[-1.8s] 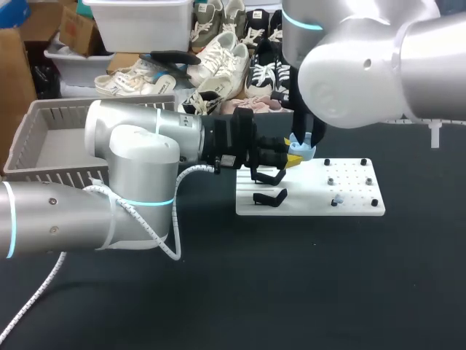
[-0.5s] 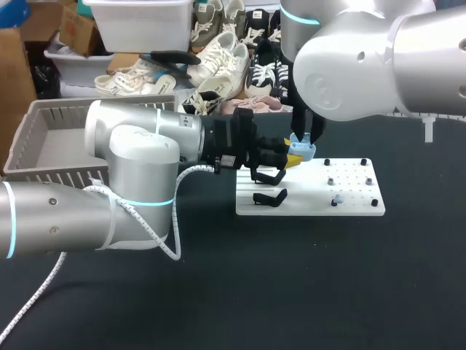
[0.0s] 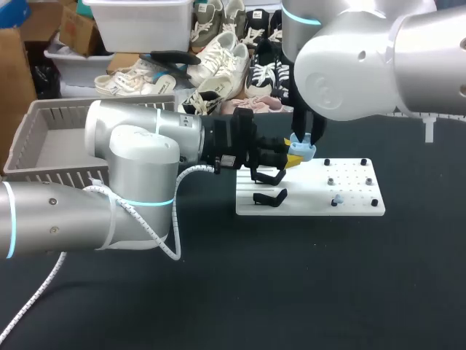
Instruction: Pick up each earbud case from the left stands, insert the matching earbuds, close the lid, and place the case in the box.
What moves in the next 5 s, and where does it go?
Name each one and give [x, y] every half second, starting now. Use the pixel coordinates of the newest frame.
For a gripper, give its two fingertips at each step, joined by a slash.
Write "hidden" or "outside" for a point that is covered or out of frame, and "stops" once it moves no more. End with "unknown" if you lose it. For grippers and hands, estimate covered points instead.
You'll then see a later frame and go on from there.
robot's right gripper: [305, 140]/[312, 142] [307, 142]/[314, 144] [305, 146]/[312, 148] [295, 140]/[317, 145] [312, 166]/[334, 171] [325, 180]/[345, 188] [329, 186]/[349, 195] [329, 192]/[349, 199] [331, 196]/[351, 204] [331, 197]/[350, 205] [330, 200]/[347, 208]

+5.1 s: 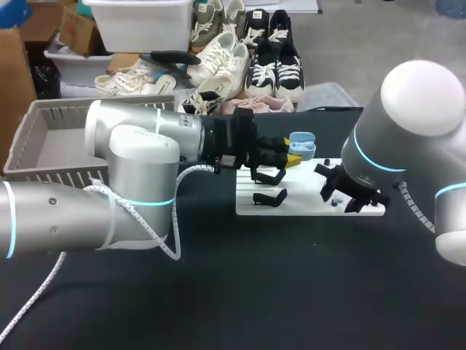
light blue earbud: [339, 199] [339, 199] [339, 199] [339, 199] [340, 198] [344, 190] [351, 175] hidden hidden hidden hidden
robot's right gripper: [330, 200]/[347, 208] [332, 200]/[348, 208] [332, 200]/[345, 207] [333, 202]/[343, 206] [335, 203]/[342, 206] [339, 194]/[346, 198] [346, 174]/[354, 175] [335, 140]/[343, 138] [325, 132]/[332, 129] [312, 128]/[318, 125] [304, 135]/[310, 132]

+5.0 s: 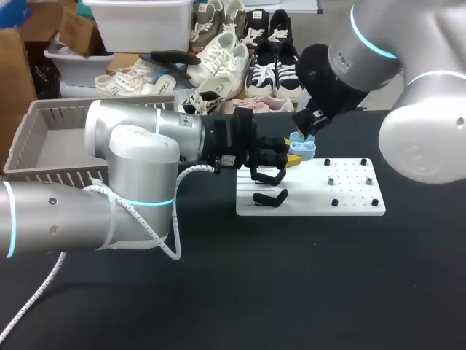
robot's right gripper: [304, 135]/[310, 132] [300, 141]/[306, 138] [300, 142]/[306, 140] [298, 141]/[304, 138] [296, 142]/[302, 139] [296, 143]/[301, 140] stops

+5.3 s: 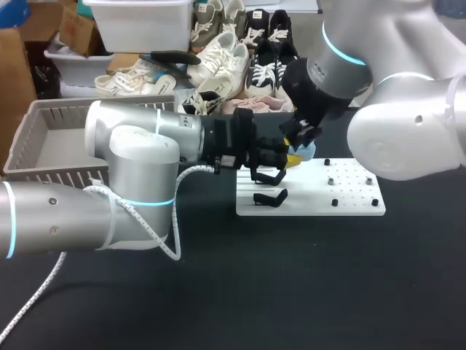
light blue earbud case: [302, 147] [303, 147] [303, 147] [303, 147] [303, 147] [303, 147] [303, 148] [292, 141] [250, 120] [183, 109] [155, 133]
robot's left gripper: [298, 150]/[300, 159] [298, 150]/[300, 159] [299, 149]/[300, 159] [298, 150]/[300, 159] [298, 150]/[300, 159] [298, 150]/[300, 159] [298, 150]/[300, 159] [298, 149]/[300, 158] [247, 119]/[250, 129] [177, 104]/[181, 113] [146, 133]/[150, 140]
robot's right gripper: [295, 146]/[303, 143] [294, 147]/[305, 142] [294, 147]/[305, 142] [294, 145]/[306, 140] [305, 120]/[317, 115] [301, 126]/[313, 122] [306, 131]/[318, 128] [322, 129]/[336, 128] [350, 154]/[365, 156] [347, 150]/[363, 152] [339, 151]/[356, 153]

